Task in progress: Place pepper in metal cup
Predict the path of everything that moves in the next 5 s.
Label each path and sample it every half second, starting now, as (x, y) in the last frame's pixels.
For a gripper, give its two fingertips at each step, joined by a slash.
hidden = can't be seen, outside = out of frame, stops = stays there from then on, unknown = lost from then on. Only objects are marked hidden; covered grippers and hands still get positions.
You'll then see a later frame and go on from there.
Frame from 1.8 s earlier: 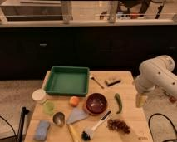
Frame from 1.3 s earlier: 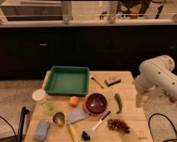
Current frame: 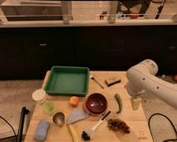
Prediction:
robot's right gripper: (134, 106)/(125, 87) (133, 106)/(123, 88) (132, 107)/(121, 89) (131, 107)/(119, 90) (131, 108)/(119, 92) (132, 109)/(119, 94) (132, 110)/(119, 95) (133, 111)/(119, 97) (133, 111)/(119, 97) (132, 110)/(116, 98) (131, 109)/(115, 98)

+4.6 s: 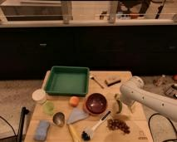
green chili pepper: (119, 103) (120, 104) (121, 104) (121, 105) (122, 105) (122, 106) (123, 106) (119, 106) (116, 106) (113, 106) (109, 106)
robot's right gripper: (132, 110)/(116, 98) (131, 109)/(115, 98) (129, 109)/(116, 99) (124, 106)/(120, 103) (122, 106)/(121, 105) (123, 105)/(122, 105) (122, 106)/(121, 105) (120, 106)/(120, 105) (118, 106)/(117, 105) (115, 105)/(114, 105) (112, 105)/(111, 104)

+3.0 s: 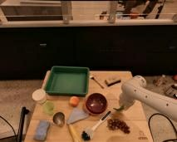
green chili pepper: (123, 106) (119, 106) (116, 106) (113, 106) (109, 106) (106, 106) (103, 106) (100, 106) (96, 106) (93, 106) (90, 106)
robot's right gripper: (122, 106)/(121, 105) (120, 106)/(120, 105) (118, 106)/(117, 105) (115, 105)/(114, 105) (112, 105)/(111, 104) (109, 105)/(108, 104) (104, 105)/(103, 103) (104, 108)/(96, 100) (103, 107)/(95, 99) (94, 104)/(92, 102) (92, 106)/(90, 103)

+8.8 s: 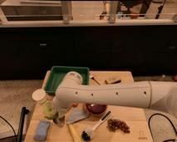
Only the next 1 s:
green chili pepper: (54, 114) (53, 116) (51, 117)
robot's right gripper: (57, 114)/(56, 113) (55, 115)/(54, 114) (53, 117)/(52, 116)

